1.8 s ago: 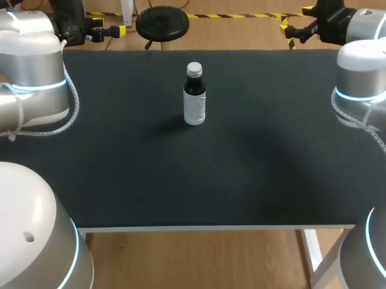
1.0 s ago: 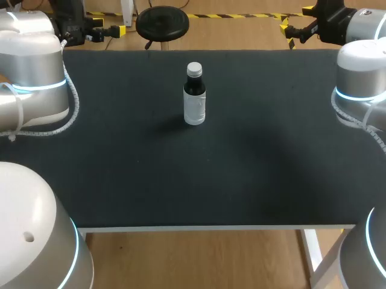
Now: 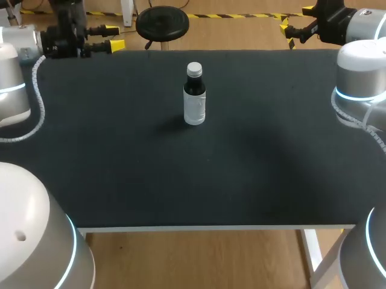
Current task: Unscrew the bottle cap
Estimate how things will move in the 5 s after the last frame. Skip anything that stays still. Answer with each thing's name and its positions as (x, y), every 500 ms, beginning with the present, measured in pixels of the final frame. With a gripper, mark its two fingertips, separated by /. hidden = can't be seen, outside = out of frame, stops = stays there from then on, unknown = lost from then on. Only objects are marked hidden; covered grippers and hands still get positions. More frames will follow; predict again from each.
robot's left gripper: (119, 30)/(124, 41) (126, 33)/(128, 47) (150, 51)/(149, 68) (162, 61)/(161, 79) (173, 65)/(171, 83) (185, 66)/(183, 84) (194, 67)/(189, 85) (200, 69)/(195, 87) (203, 70)/(198, 87) (203, 73)/(200, 83) (202, 71)/(199, 80)

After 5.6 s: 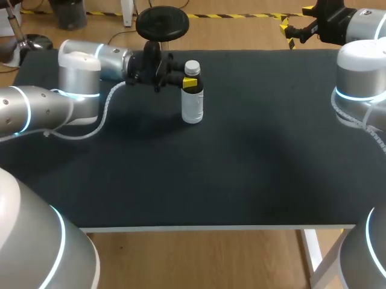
robot's right gripper: (280, 27)/(300, 11) (280, 27)/(300, 11) (276, 28)/(294, 12) (263, 33)/(274, 18) (246, 45)/(254, 29) (245, 45)/(253, 28) (232, 50)/(239, 33) (214, 57)/(223, 40) (200, 59)/(211, 43) (189, 65)/(202, 49) (183, 68)/(198, 52)

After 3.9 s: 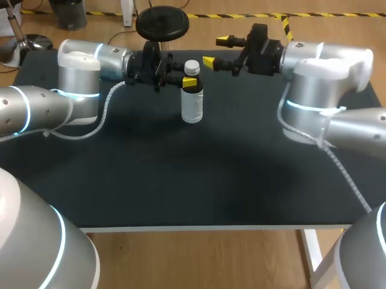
robot's right gripper: (202, 59)/(213, 42) (191, 64)/(204, 48) (184, 68)/(198, 51) (182, 70)/(196, 55) (181, 68)/(197, 53) (178, 66)/(195, 52) (179, 65)/(194, 53) (182, 63)/(190, 57) (179, 64)/(186, 58) (181, 64)/(186, 57) (181, 65)/(183, 57)

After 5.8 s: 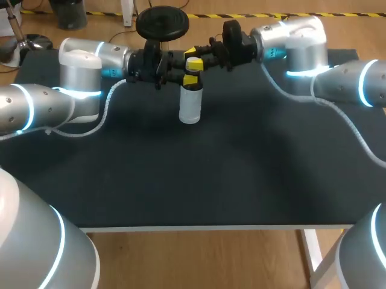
robot's right gripper: (186, 65)/(183, 58) (188, 68)/(182, 61) (187, 69)/(180, 63) (186, 70)/(178, 65) (191, 71)/(175, 57) (200, 61)/(183, 45) (204, 52)/(189, 36) (203, 52)/(189, 38) (201, 53)/(188, 39) (198, 55)/(190, 40) (192, 54)/(191, 38)

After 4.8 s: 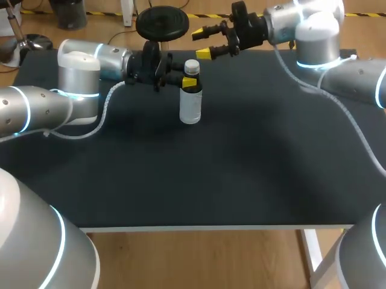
robot's right gripper: (194, 54)/(190, 39) (189, 54)/(191, 38) (182, 62)/(191, 46) (179, 65)/(192, 50) (178, 67)/(192, 52) (180, 64)/(188, 56) (180, 64)/(185, 58) (180, 66)/(184, 59) (183, 67)/(183, 59) (183, 67)/(179, 60) (187, 68)/(180, 61)

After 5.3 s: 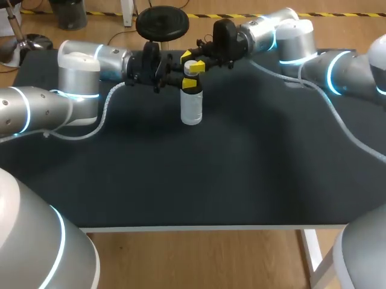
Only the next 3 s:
white bottle cap: (191, 67) (191, 61) (198, 56) (228, 56) (246, 74) (245, 85) (245, 95)
robot's right gripper: (188, 69)/(180, 63) (187, 68)/(179, 63) (190, 57)/(182, 50) (227, 57)/(218, 51) (242, 79)/(236, 75) (244, 89)/(239, 87) (239, 99)/(235, 96)

